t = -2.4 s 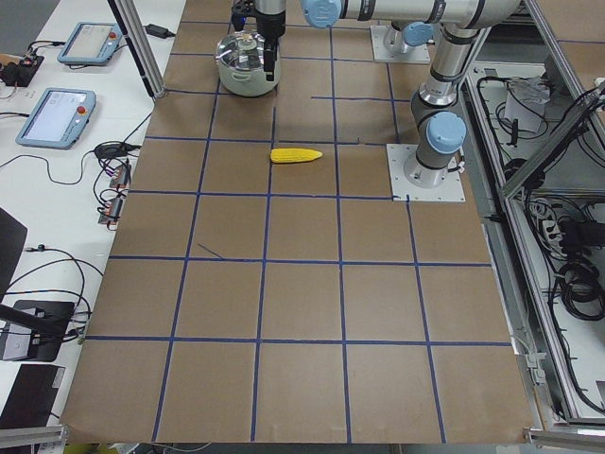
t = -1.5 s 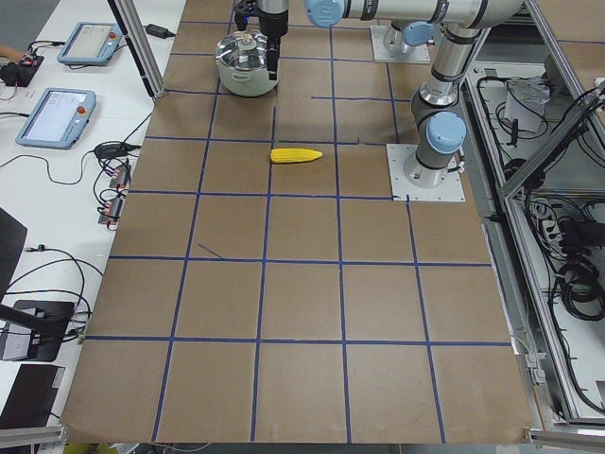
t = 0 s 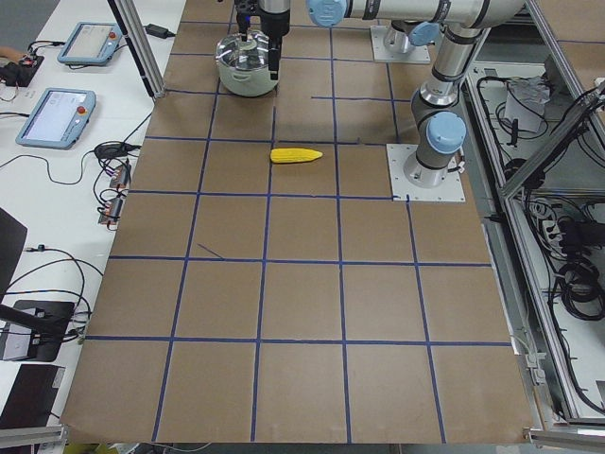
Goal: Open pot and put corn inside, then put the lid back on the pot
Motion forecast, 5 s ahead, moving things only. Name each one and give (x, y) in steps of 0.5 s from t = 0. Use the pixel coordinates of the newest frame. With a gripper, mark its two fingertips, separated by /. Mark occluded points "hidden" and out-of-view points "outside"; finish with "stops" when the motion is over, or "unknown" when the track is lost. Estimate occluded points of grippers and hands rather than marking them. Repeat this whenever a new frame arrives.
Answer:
glass pot lid: (246, 48) (246, 48) (246, 48) (246, 48) (246, 47) (246, 44) (247, 25) (248, 9) hidden hidden hidden
robot's left gripper: (275, 81)/(276, 62) (275, 81)/(277, 62) (275, 81)/(277, 62) (275, 81)/(277, 62) (275, 81)/(277, 62) (275, 79)/(277, 60) (279, 82)/(281, 64) (282, 121)/(283, 101) (284, 155)/(286, 136) (287, 169)/(290, 151) (290, 164)/(291, 156)
robot's right gripper: (245, 45)/(248, 32) (244, 48)/(247, 35) (245, 49)/(247, 38) (246, 49)/(247, 40) (246, 48)/(247, 41) (246, 45)/(247, 38) (246, 26)/(247, 19) outside outside stops

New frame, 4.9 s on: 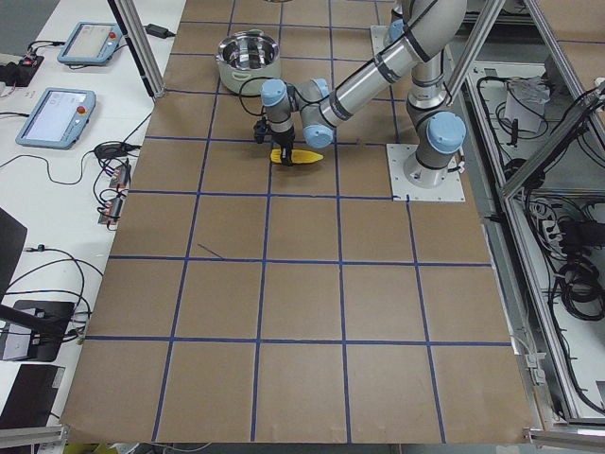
yellow corn cob: (296, 156) (278, 120) (260, 84) (247, 57) (243, 49) (244, 50) (246, 55) stops
robot's left gripper: (290, 166)/(291, 156) (280, 149)/(280, 148) (257, 106)/(257, 106) (239, 66)/(239, 65) (235, 58)/(235, 58) (237, 61)/(238, 56) (234, 60)/(238, 45) (229, 57)/(232, 41) (237, 69)/(240, 52) (261, 74)/(264, 56) (270, 68)/(272, 50)
robot's right gripper: outside outside outside outside outside outside outside outside (261, 10)/(261, 3) (253, 31)/(252, 24) (249, 44)/(247, 37)

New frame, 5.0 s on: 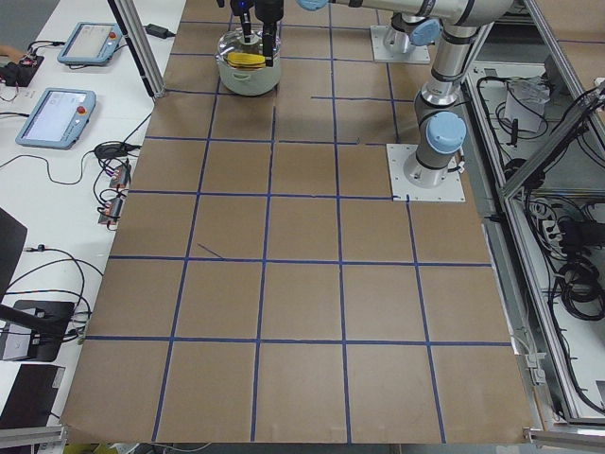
robot's right gripper: (249, 45)/(247, 37) (248, 49)/(246, 42) (247, 49)/(245, 42) (247, 49)/(245, 42) (247, 49)/(245, 42) (247, 49)/(245, 41) (246, 47)/(244, 40) (242, 46)/(240, 33) (242, 31)/(241, 17) (260, 5)/outside outside

